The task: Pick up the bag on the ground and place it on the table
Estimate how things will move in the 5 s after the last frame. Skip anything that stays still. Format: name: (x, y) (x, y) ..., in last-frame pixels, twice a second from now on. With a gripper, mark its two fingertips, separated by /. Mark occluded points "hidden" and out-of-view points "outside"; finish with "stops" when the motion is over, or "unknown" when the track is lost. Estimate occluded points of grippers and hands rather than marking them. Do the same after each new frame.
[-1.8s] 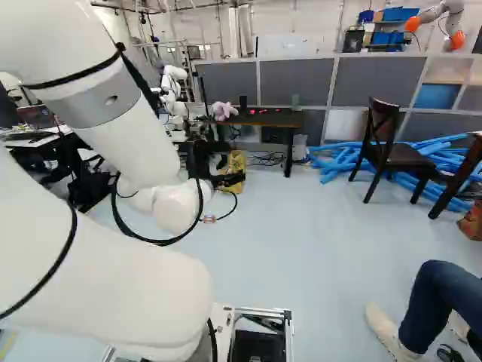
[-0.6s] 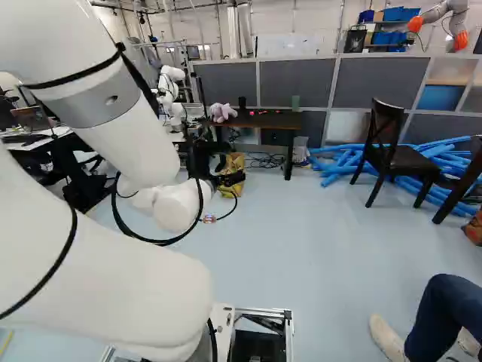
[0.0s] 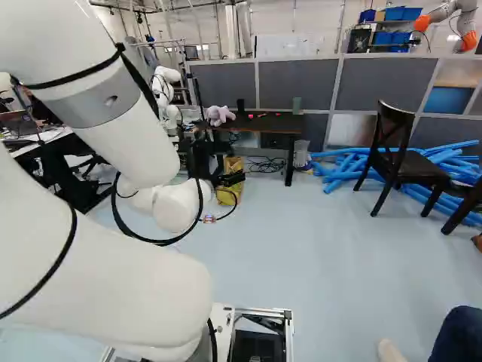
tan and yellow tote bag: (230, 182) (236, 187) (253, 195) (255, 205) (256, 215) (257, 225) (255, 232) (253, 239) (252, 245) stops
robot's right gripper: (208, 171)/(242, 172) (208, 171)/(242, 172) (208, 171)/(242, 172) (208, 171)/(242, 172) (208, 171)/(242, 172) (208, 171)/(242, 172) (208, 171)/(242, 172) (209, 170)/(242, 171) (212, 171)/(244, 172) (219, 175)/(249, 176) (227, 180)/(255, 182)

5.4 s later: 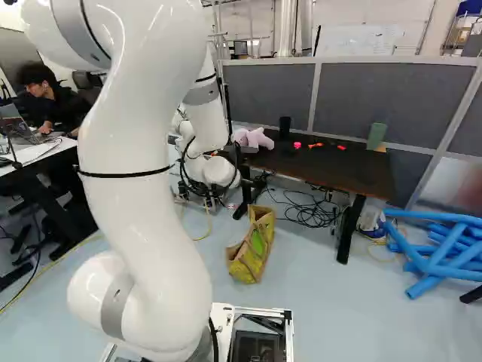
robot's right gripper: (234, 185)/(260, 189) (238, 191)/(263, 196) (241, 196)/(264, 202) (242, 199)/(263, 207) (242, 202)/(262, 209) (242, 205)/(261, 212) (240, 212)/(259, 220) (242, 215)/(258, 226) (243, 219)/(258, 230) (245, 223)/(260, 235) (246, 226)/(261, 239)

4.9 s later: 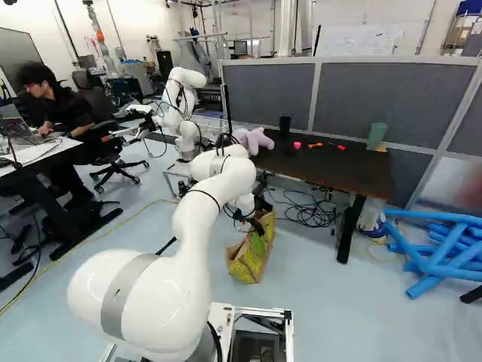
tan and yellow tote bag: (252, 245) (252, 246) (251, 246) (249, 247) (247, 248) (246, 251) (244, 255) (242, 259) (243, 256) (243, 254) (244, 251)
robot's right gripper: (246, 226)/(261, 238) (246, 227)/(261, 240) (251, 233)/(255, 236) (253, 234)/(254, 234) (251, 234)/(252, 235) (250, 236)/(251, 237) (249, 238)/(250, 239) (248, 241)/(249, 242) (247, 245)/(248, 245) (247, 240)/(248, 241) (248, 232)/(250, 233)

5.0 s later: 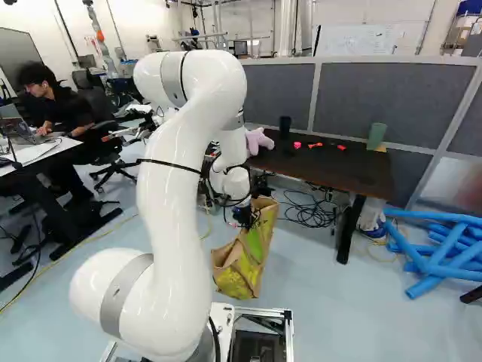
tan and yellow tote bag: (244, 251) (243, 247) (243, 244) (242, 240) (241, 237) (239, 233) (237, 229) (235, 223) (233, 217) (231, 210) (229, 203)
robot's right gripper: (248, 232)/(250, 233) (249, 227)/(250, 227) (248, 223)/(249, 224) (247, 220)/(248, 221) (246, 217)/(247, 217) (245, 212)/(246, 213) (243, 206)/(244, 207) (241, 201)/(243, 201) (240, 194)/(241, 195) (239, 188)/(240, 188) (239, 178)/(241, 179)

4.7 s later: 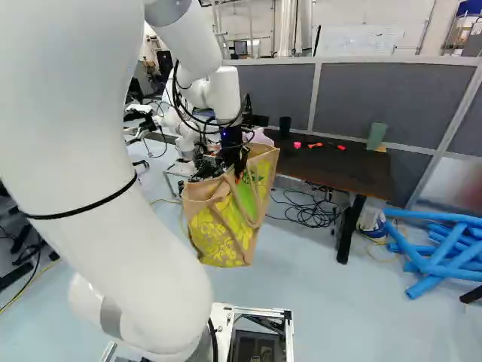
tan and yellow tote bag: (230, 207) (228, 199) (227, 191) (226, 184) (224, 179) (223, 174) (223, 170) stops
robot's right gripper: (239, 184)/(240, 184) (239, 175)/(241, 176) (239, 168)/(240, 168) (238, 159)/(239, 160) (237, 150)/(238, 150) (236, 145)/(238, 146) stops

